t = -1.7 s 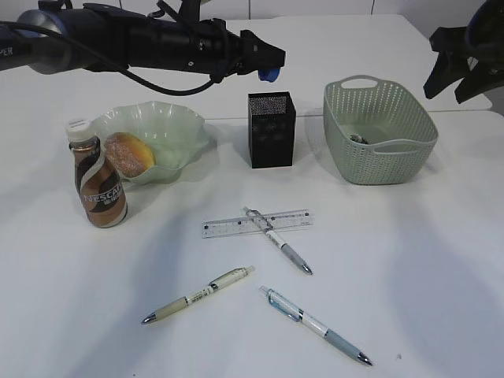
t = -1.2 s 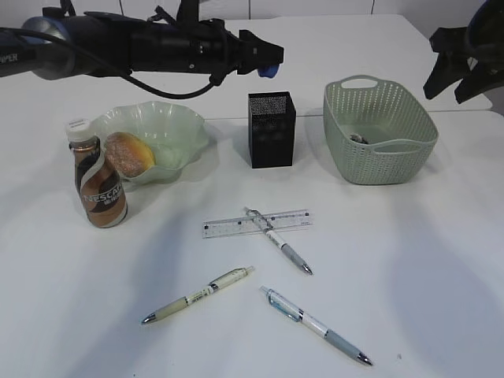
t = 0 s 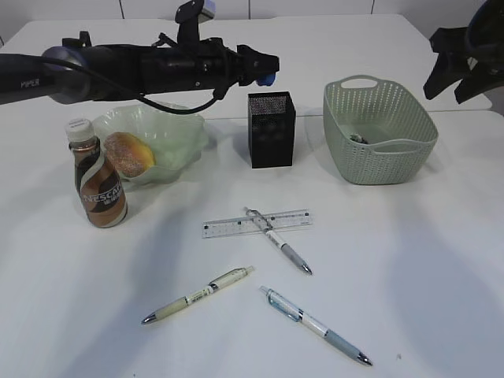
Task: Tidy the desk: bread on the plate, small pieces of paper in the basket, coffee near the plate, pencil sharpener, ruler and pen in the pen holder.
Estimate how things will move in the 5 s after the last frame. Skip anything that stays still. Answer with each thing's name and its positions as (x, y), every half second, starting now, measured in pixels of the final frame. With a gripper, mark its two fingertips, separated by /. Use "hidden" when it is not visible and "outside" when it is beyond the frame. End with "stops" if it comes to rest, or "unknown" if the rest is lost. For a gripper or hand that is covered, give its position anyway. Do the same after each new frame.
robot's left gripper: (274, 64)/(286, 62) (272, 64)/(284, 62) (277, 64)/(290, 63) (276, 64)/(289, 63) (274, 65)/(291, 63) (280, 62)/(296, 62) (266, 51)/(280, 57) (217, 79)/(230, 86) (161, 37)/(179, 45) (156, 23)/(178, 30) (161, 35)/(184, 42)
robot's right gripper: (428, 93)/(456, 96) (428, 93)/(456, 96) (428, 93)/(456, 97) (428, 93)/(456, 97) (428, 93)/(456, 97) (428, 93)/(456, 97) (428, 93)/(456, 97) (428, 95)/(456, 99) (417, 100)/(444, 103) (411, 98)/(436, 101) (409, 97)/(434, 100)

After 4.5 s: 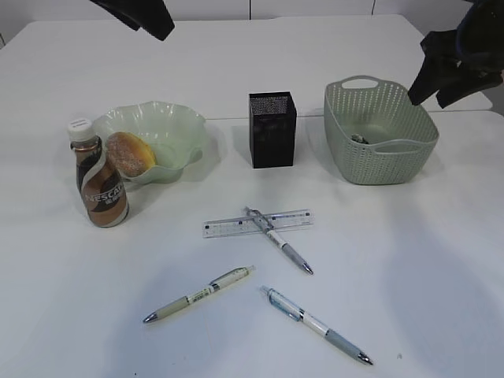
robot's left gripper: (157, 23)/(178, 31) (159, 33)/(181, 40) (219, 69)/(235, 84) (246, 121)/(260, 137) (281, 150)/(292, 178) (296, 170)/(307, 198) (303, 186)/(314, 213) (306, 196)/(316, 224) (312, 191)/(322, 219) (310, 203)/(319, 230) (310, 210)/(320, 236)

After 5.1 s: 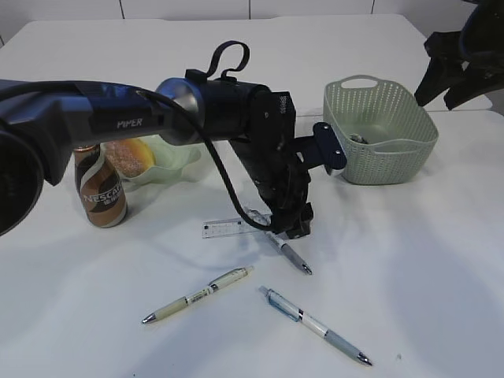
clear plastic ruler: (257, 224) (257, 225) (257, 225) (257, 225) (258, 226) (280, 199) (316, 160) (327, 108) (317, 51) (292, 22) (274, 21)
robot's left gripper: (307, 208)/(316, 233) (302, 206)/(312, 230) (306, 208)/(316, 229) (306, 212)/(316, 232) (309, 216)/(315, 230) (332, 178)/(339, 190) (390, 120)/(403, 128) (405, 65)/(420, 71) outside outside outside

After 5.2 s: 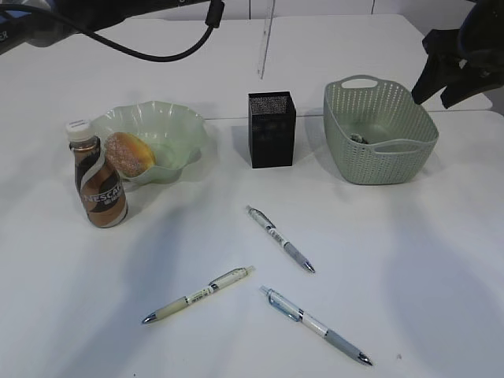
clear plastic ruler: (268, 31) (260, 36) (258, 52) (260, 53) (268, 52) (278, 43) (278, 32) (278, 30) (277, 27) (274, 18) (272, 8)
robot's right gripper: (414, 98)/(440, 102) (414, 98)/(440, 102) (414, 98)/(440, 102) (413, 98)/(439, 101) (393, 84)/(416, 90) (388, 80)/(409, 86) (387, 79)/(408, 85) (384, 76)/(405, 82) (382, 74)/(403, 81) (378, 71)/(398, 78) (355, 38)/(369, 42)

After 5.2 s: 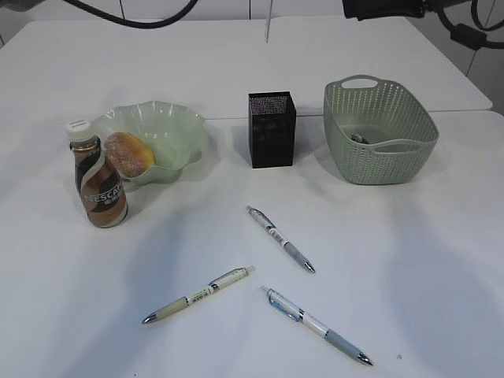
clear plastic ruler: (271, 5) (282, 3) (292, 1) (291, 1) (280, 1) hidden hidden hidden hidden hidden hidden
robot's right gripper: (345, 11)/(356, 13) outside outside outside outside outside outside outside outside stops

